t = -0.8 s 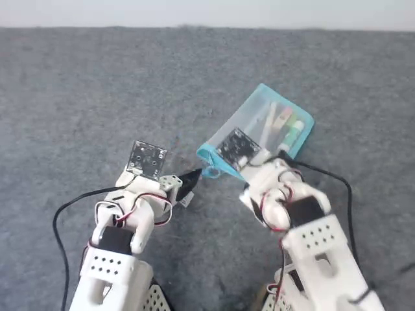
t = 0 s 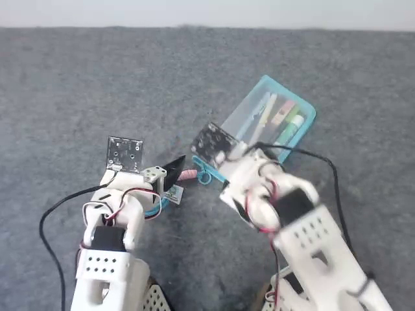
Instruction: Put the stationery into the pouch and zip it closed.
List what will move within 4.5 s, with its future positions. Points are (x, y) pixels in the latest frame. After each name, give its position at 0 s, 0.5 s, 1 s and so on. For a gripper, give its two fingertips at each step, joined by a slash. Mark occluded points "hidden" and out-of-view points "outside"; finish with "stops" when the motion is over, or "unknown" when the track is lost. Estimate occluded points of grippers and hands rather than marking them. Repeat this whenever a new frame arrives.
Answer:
left gripper: (136, 152)/(185, 155) (131, 152)/(180, 154) (124, 138)/(172, 137) (110, 149)/(159, 152) (106, 165)/(151, 169) (103, 182)/(145, 187) (101, 200)/(139, 204) stops
right gripper: (225, 166)/(261, 146) (274, 178)/(309, 167) (303, 190)/(342, 185) (303, 199)/(341, 193) stops

